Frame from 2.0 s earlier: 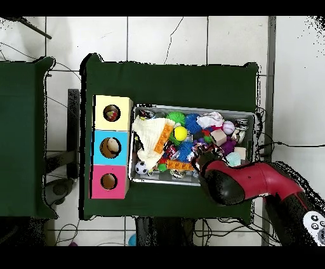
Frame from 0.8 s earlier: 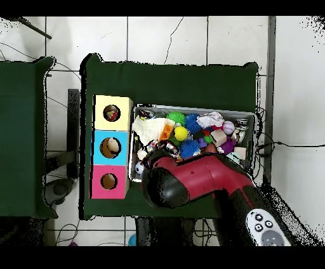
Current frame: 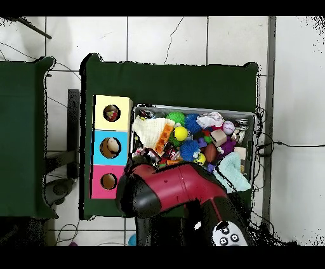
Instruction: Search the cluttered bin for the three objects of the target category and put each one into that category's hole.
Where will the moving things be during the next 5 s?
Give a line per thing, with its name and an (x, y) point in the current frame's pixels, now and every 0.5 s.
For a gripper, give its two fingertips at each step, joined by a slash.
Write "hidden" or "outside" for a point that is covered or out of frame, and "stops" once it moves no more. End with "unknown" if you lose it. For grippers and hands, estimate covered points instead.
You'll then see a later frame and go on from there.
small wrapped candy: (138, 153) (120, 156) (114, 154) (112, 148) (110, 143) (104, 138) (98, 132) (99, 126) (105, 122) (108, 121) (106, 118)
gripper: (143, 152)/(143, 152) (126, 155)/(126, 155) (119, 153)/(119, 153) (119, 148)/(119, 148) (119, 142)/(119, 142) (113, 139)/(113, 139) (102, 131)/(102, 131) (103, 125)/(103, 125) (110, 121)/(110, 121) (114, 122)/(114, 122) (110, 117)/(110, 117)

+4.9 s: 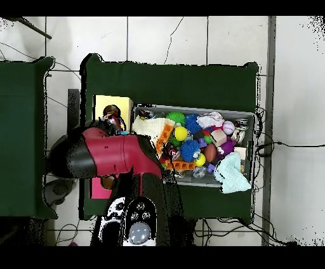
small wrapped candy: (107, 118) (103, 116) (108, 114) (110, 114) (109, 117) (107, 118) (105, 116) (103, 113) (104, 111) (108, 110) (110, 110)
gripper: (111, 118)/(111, 118) (106, 115)/(106, 115) (113, 114)/(113, 114) (117, 114)/(117, 114) (114, 119)/(114, 119) (110, 121)/(110, 121) (107, 116)/(107, 116) (105, 113)/(105, 113) (108, 112)/(108, 112) (112, 111)/(112, 111) (107, 113)/(116, 108)

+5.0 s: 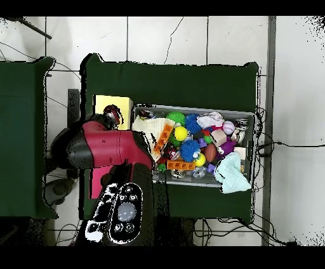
gripper: (107, 113)/(116, 108) (106, 114)/(115, 108) (107, 112)/(116, 107) (122, 100)/(133, 96) (142, 91)/(154, 88) (152, 89)/(164, 86) (149, 89)/(160, 85) (149, 107)/(161, 103) (157, 127)/(167, 123) (154, 128)/(164, 123) (147, 130)/(157, 125)

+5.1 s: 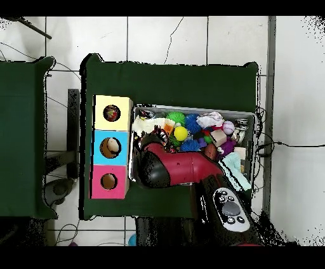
cream cloth: (151, 139) (151, 139) (151, 139) (151, 139) (151, 139) (152, 139) (153, 138) (158, 139) (165, 140) (167, 139) (169, 142)
gripper: (147, 130)/(156, 126) (147, 131)/(156, 127) (149, 134)/(158, 130) (151, 139)/(160, 135) (152, 141)/(160, 137) (151, 139)/(159, 135) (157, 136)/(157, 136) (163, 136)/(163, 136) (177, 140)/(177, 140) stops

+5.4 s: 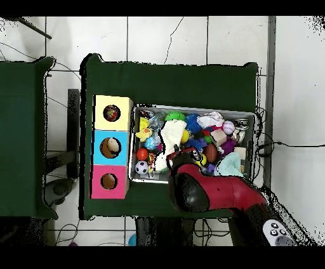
cream cloth: (170, 144) (178, 154) (176, 164) (174, 168) (173, 171) stops
gripper: (180, 145)/(180, 145) (183, 158)/(183, 158) (180, 170)/(180, 170) (176, 180)/(180, 178) (169, 182)/(179, 177) (171, 179)/(182, 173) (174, 171)/(184, 165) (175, 157)/(185, 151) (178, 142)/(188, 136) (172, 121)/(183, 116) (173, 102)/(184, 96)

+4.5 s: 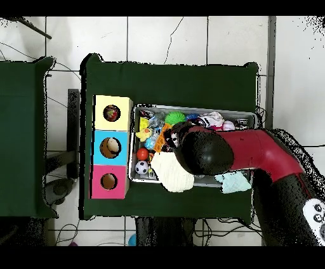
gripper: (174, 127)/(184, 122) (172, 108)/(183, 102) (181, 91)/(192, 85) (194, 81)/(205, 75) (203, 79)/(214, 73) (208, 81)/(219, 75) (198, 85)/(208, 79) (192, 92)/(202, 86) (196, 96)/(206, 91) (200, 95)/(210, 90) (201, 92)/(211, 87)

